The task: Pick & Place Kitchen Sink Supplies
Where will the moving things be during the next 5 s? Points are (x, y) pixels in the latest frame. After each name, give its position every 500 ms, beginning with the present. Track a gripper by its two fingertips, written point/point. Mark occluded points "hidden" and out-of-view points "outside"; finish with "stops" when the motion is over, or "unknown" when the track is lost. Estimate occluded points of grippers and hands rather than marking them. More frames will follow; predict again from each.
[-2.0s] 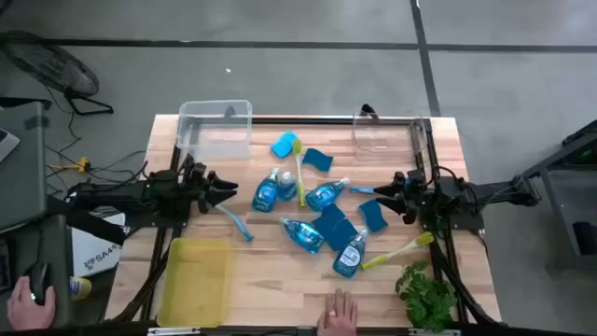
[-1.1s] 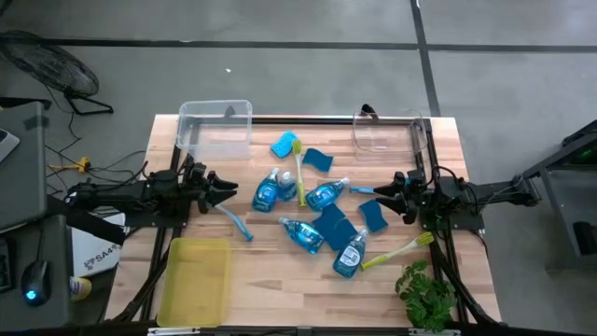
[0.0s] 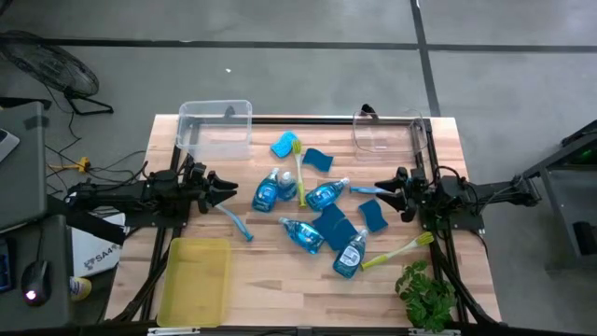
robot's right gripper: (376, 193)/(374, 184) (376, 183)/(377, 175) (370, 182)/(373, 173) (356, 183)/(361, 174) (340, 186)/(345, 175) (322, 181)/(328, 170) (307, 185)/(310, 173) (302, 180)/(301, 164) (304, 170)/(301, 152) (290, 176)/(285, 160) (289, 185)/(283, 170)

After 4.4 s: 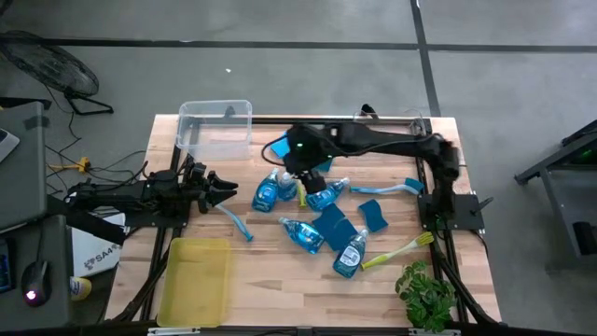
blue dish soap bottle: (286, 187) (286, 187) (286, 187) (287, 189) (287, 188) (287, 188) (293, 184) (300, 164) (311, 143) (334, 122) (355, 108)
yellow-green dish brush: (298, 171) (299, 171) (300, 172) hidden hidden hidden hidden hidden (311, 172) stops
robot's right gripper: (293, 176)/(287, 159) (289, 184)/(282, 169) (289, 190)/(281, 176) (290, 194)/(284, 182) (291, 190)/(286, 179) (291, 188)/(286, 178) (296, 184)/(292, 175) (301, 166)/(299, 156) (318, 143)/(318, 133) (339, 120)/(342, 112) (356, 103)/(361, 96)

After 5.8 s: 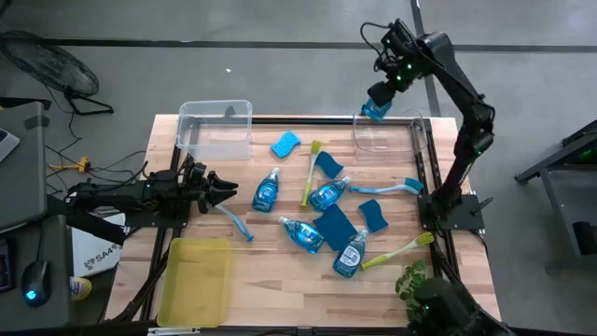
blue dish soap bottle: (380, 103) (401, 127) (403, 125) (402, 122) (402, 120) (402, 119) (404, 119) (401, 123) (395, 126) (380, 127) (367, 123)
robot's right gripper: (383, 100)/(390, 95) (403, 125)/(411, 120) (401, 118)/(410, 115) (401, 112)/(410, 110) (401, 111)/(410, 110) (401, 113)/(410, 111) (402, 113)/(412, 111) (403, 112)/(412, 110) (390, 122)/(398, 118) (380, 122)/(385, 116) (367, 121)/(370, 112)

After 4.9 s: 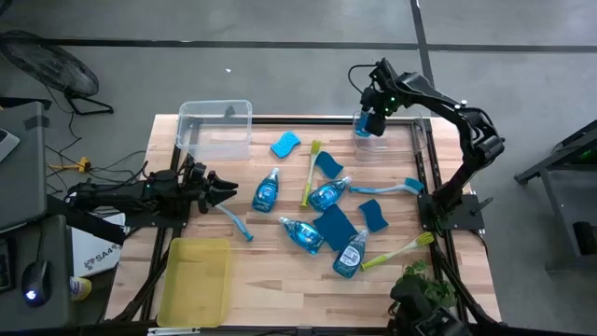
robot's right gripper: (368, 121)/(372, 113) (369, 124)/(372, 115) (371, 124)/(378, 112) (374, 112)/(381, 100) (365, 114)/(372, 102) (351, 135)/(356, 120) (350, 170)/(349, 155) (345, 185)/(337, 172) (344, 190)/(336, 177) (343, 191)/(336, 179) (341, 190)/(338, 183)

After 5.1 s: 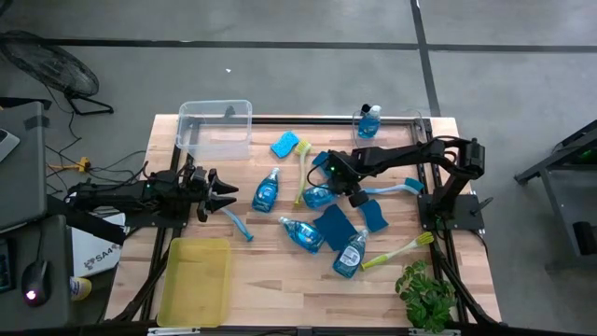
blue dish soap bottle: (324, 194) (325, 192) (330, 181) (338, 174) (342, 178) (346, 182) stops
robot's right gripper: (341, 189)/(338, 183) (343, 188)/(340, 182) (344, 174)/(341, 167) (339, 173)/(337, 168) (337, 171)/(337, 171) (351, 180)/(352, 177) (364, 188)/(370, 177) (357, 182)/(359, 169) (347, 185)/(344, 170) (345, 191)/(341, 175) (341, 194)/(339, 178)

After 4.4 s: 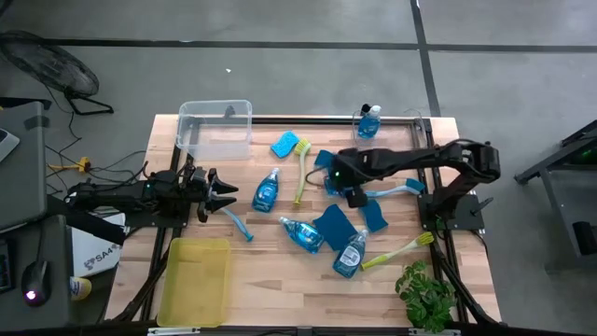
blue dish soap bottle: (345, 182) (346, 182) (346, 181) (347, 181) (350, 178) (363, 163) (387, 141) (401, 130) (411, 124) (421, 119) (423, 117)
robot's right gripper: (344, 191)/(341, 175) (341, 194)/(339, 178) (343, 187)/(341, 171) (344, 190)/(343, 176) (347, 187)/(347, 181) (359, 167)/(359, 160) (381, 143)/(381, 136) (412, 134)/(412, 127) (427, 130)/(423, 124) (422, 125)/(417, 120) (423, 125)/(418, 121)

